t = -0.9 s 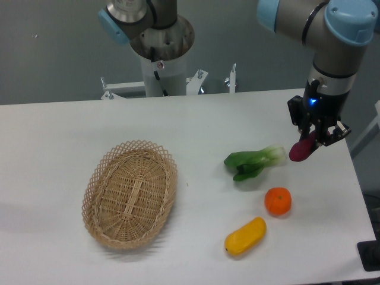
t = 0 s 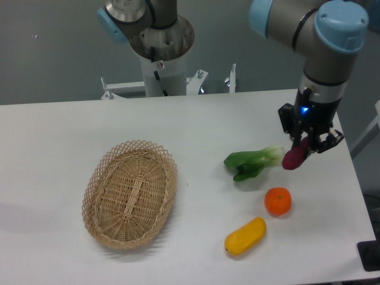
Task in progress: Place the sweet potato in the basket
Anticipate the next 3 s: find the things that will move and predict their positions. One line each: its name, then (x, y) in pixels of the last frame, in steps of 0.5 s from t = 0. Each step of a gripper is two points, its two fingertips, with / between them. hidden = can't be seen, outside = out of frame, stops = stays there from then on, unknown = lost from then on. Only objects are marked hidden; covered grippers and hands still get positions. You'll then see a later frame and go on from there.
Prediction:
purple sweet potato: (300, 153) (236, 178) (163, 190) (138, 192) (129, 191) stops
gripper: (307, 155)/(297, 149) (254, 177)/(243, 171) (169, 190)/(160, 185) (143, 195)/(134, 191) (144, 196)/(129, 187) (150, 203)/(123, 189) (209, 199)/(176, 187)

